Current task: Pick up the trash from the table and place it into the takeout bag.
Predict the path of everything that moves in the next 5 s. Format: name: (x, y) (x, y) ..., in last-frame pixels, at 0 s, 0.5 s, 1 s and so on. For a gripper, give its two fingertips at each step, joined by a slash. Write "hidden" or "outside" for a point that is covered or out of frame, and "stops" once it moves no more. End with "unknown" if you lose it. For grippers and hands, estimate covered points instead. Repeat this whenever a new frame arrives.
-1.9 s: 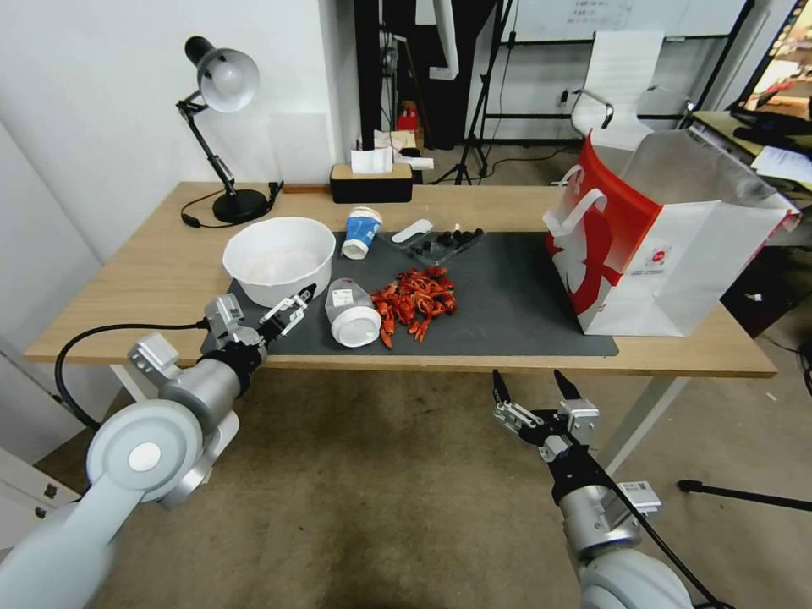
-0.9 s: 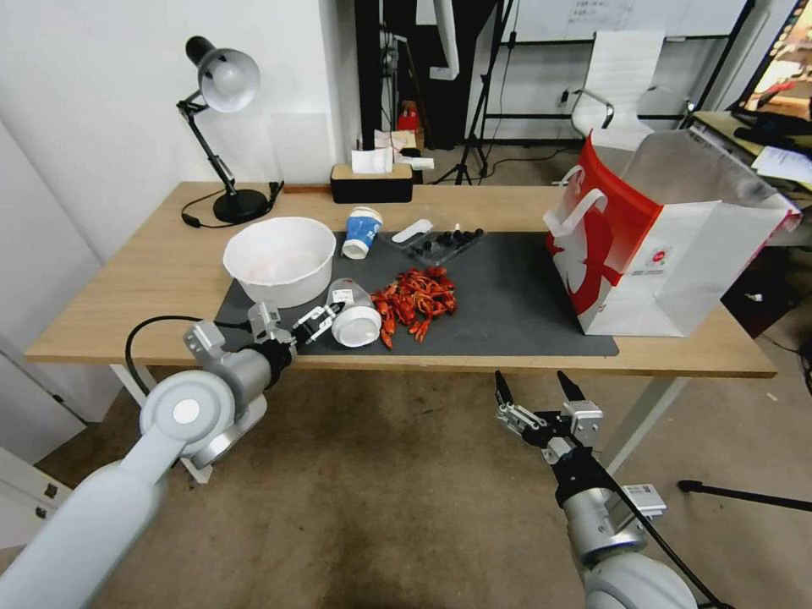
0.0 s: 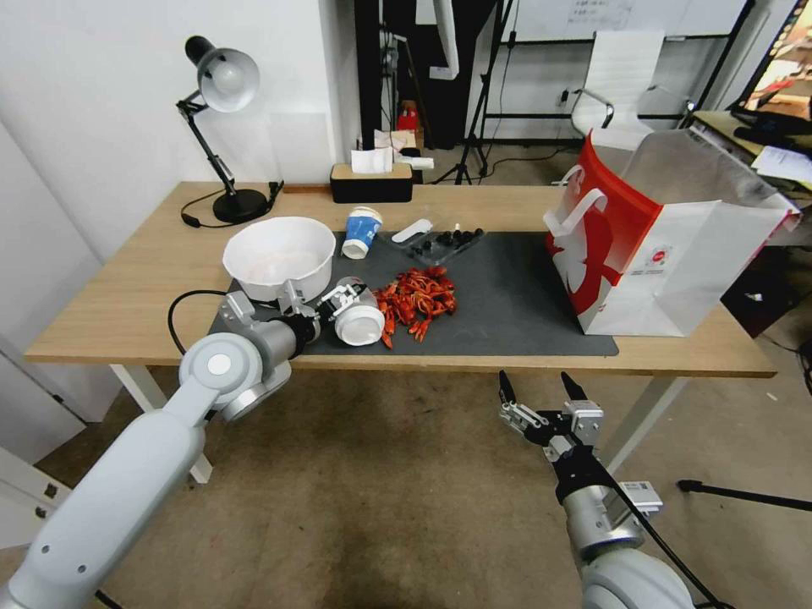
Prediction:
clear plastic cup with white lid: (357, 311) (358, 311) (379, 276) (400, 242) (478, 183) (569, 118) (643, 93) (691, 129) hidden hidden hidden
robot's left gripper: (336, 316)/(366, 286) (341, 313)/(357, 296) (347, 303)/(350, 300) (387, 241)/(387, 240) (463, 147)/(464, 146) (579, 74)/(580, 73) (653, 63)/(654, 62) (696, 120)/(697, 120) (691, 142)/(703, 144) (668, 122)/(720, 127) (561, 115)/(627, 123)

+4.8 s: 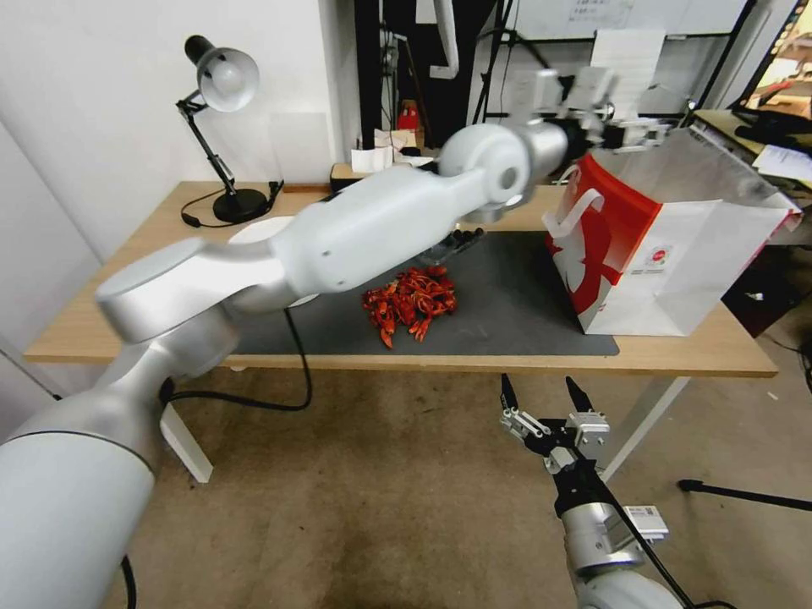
robot's left gripper: (602, 112)/(673, 116) (508, 105)/(569, 114) (419, 122)/(481, 139) (307, 217)/(370, 235) (258, 280)/(325, 289) (226, 333)/(295, 339) (232, 374)/(298, 377) (233, 377)/(298, 378) (239, 379)/(302, 380) (236, 352)/(300, 354) (244, 255)/(304, 260)
robot's right gripper: (569, 376)/(506, 373) (563, 372)/(502, 370) (563, 368)/(502, 366) (564, 368)/(501, 367) (559, 366)/(497, 365) (555, 366)/(493, 366) (553, 366)/(491, 366) (554, 366)/(492, 366) stops

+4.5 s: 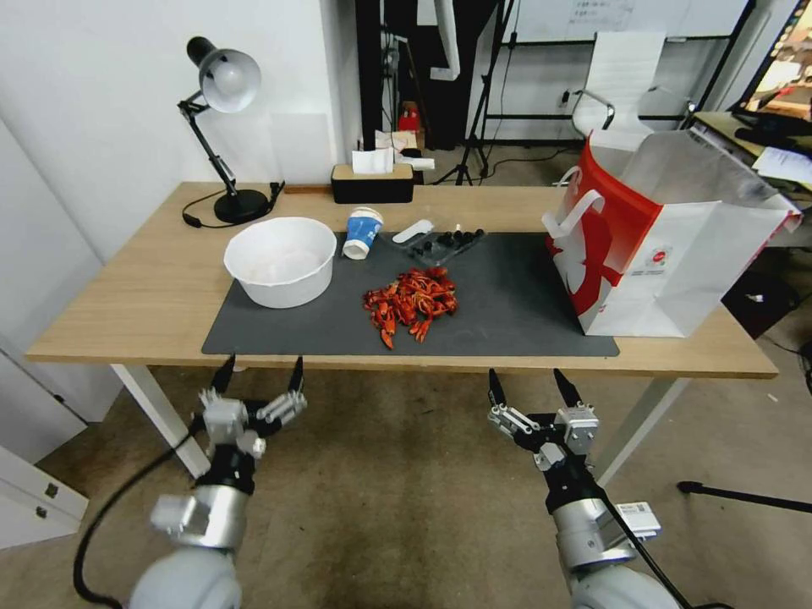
blue paper cup: (362, 232) (362, 232) (362, 232) (362, 232) (362, 232) (362, 232) (362, 232) (362, 232) (362, 232) (360, 231) (369, 206)
white plastic bowl: (280, 261) (280, 261) (280, 261) (280, 261) (280, 261) (280, 261) (284, 263) (287, 263) (291, 260) (298, 254) (298, 253)
robot's left gripper: (236, 352)/(300, 354) (244, 255)/(304, 260) (289, 218)/(340, 218) (335, 201)/(384, 202) (349, 201)/(395, 205) (343, 216)/(386, 220) (342, 222)/(385, 227) (339, 228)/(381, 232) (342, 229)/(383, 231) (347, 231)/(382, 232) (349, 231)/(365, 231)
robot's right gripper: (557, 368)/(494, 368) (560, 369)/(496, 370) (563, 373)/(498, 373) (570, 373)/(504, 373) (572, 374)/(507, 373) stops

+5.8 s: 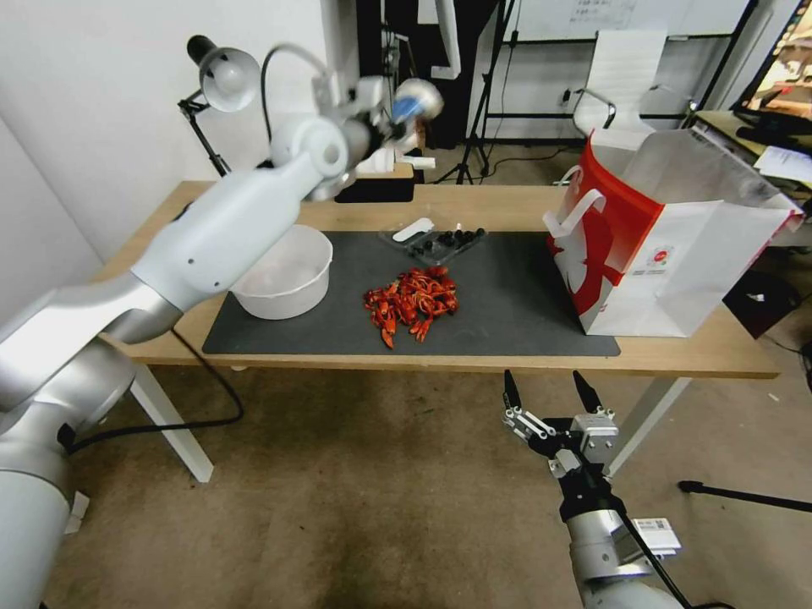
blue paper cup: (410, 109) (610, 24) (677, 108) (686, 133) hidden hidden hidden hidden hidden hidden hidden
robot's left gripper: (415, 108)/(428, 106) (621, 45)/(638, 51) (678, 115)/(689, 128) (666, 137)/(679, 156) (665, 111)/(701, 157) (588, 63)/(645, 102) (436, 118)/(494, 147) (324, 202)/(384, 224) (250, 311)/(313, 318) (235, 364)/(300, 369) (234, 365)/(298, 369)

